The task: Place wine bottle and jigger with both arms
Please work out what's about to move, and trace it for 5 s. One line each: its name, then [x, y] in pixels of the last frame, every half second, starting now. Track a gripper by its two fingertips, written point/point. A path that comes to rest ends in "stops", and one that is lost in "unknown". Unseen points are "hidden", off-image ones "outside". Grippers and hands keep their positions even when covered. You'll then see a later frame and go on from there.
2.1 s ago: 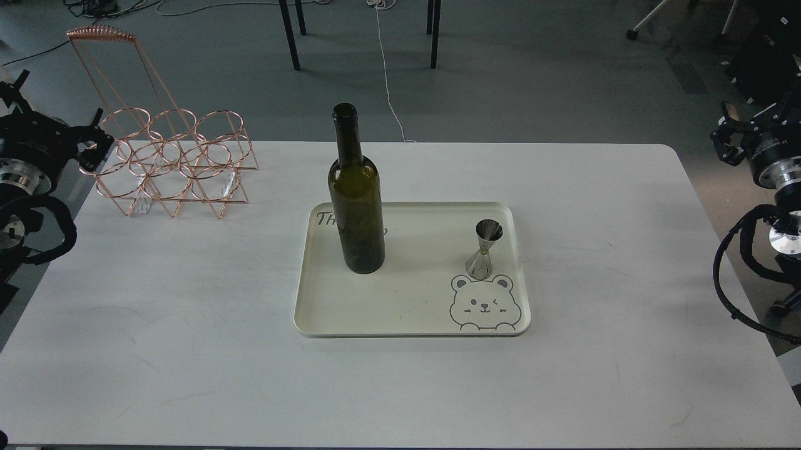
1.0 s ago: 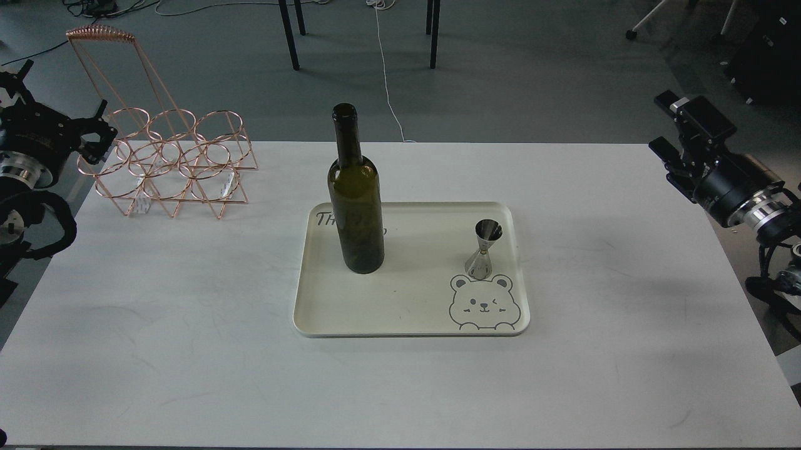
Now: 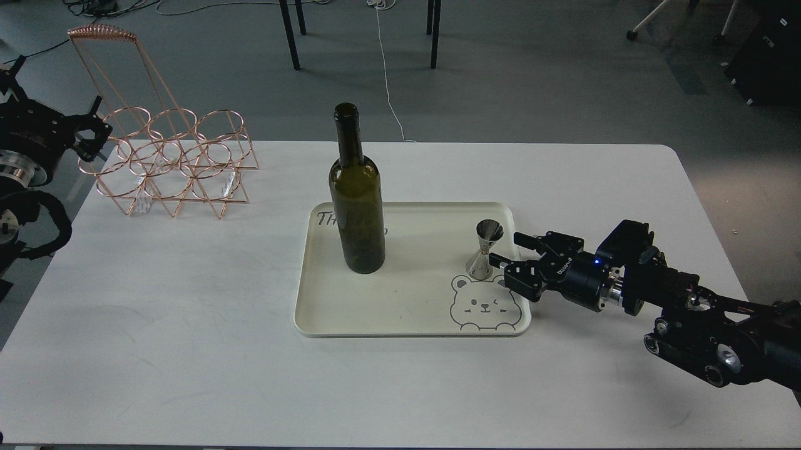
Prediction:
steel jigger: [484, 250] [484, 250] [486, 244] [555, 217] [610, 237] [624, 247] stops
robot's left gripper: [16, 71]/[84, 106] [14, 71]/[83, 107] [9, 70]/[79, 105] outside/[66, 102] [10, 60]/[80, 98] [10, 56]/[80, 94] [9, 52]/[79, 92] [7, 1]/[72, 64] [213, 85]/[196, 121] [359, 184]/[321, 156] [364, 159]/[355, 152]
robot's right gripper: [490, 258]/[511, 240] [469, 254]/[479, 244] [475, 241]/[475, 240] [552, 205]/[552, 205] [613, 243]/[617, 241] [609, 247]/[635, 237] [652, 274]/[691, 266] [760, 78]/[783, 105] outside/[786, 58] outside outside

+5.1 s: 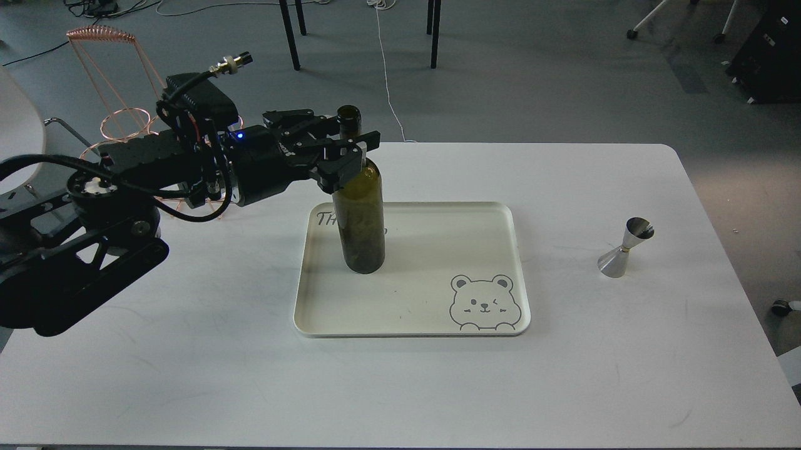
dark green wine bottle: [358, 199] [291, 162] [192, 103] [156, 77] [150, 77] [167, 76] [169, 79] [167, 84] [181, 105] [193, 129] [195, 138]
robot's left gripper: [364, 152]/[357, 147] [286, 91]/[280, 88] [156, 4]/[150, 2] outside outside outside outside outside [153, 29]/[146, 28] [167, 62]/[142, 58] [169, 54]/[121, 54]

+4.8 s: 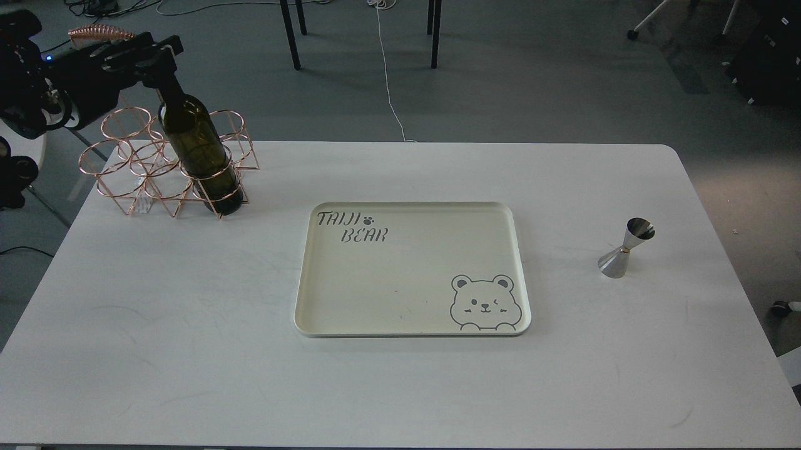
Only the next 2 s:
robot's left gripper: [172, 63]/[135, 59] outside/[38, 31] outside outside/[42, 109] unknown
robot's right gripper: outside/[799, 35] outside outside outside/[769, 93] unknown

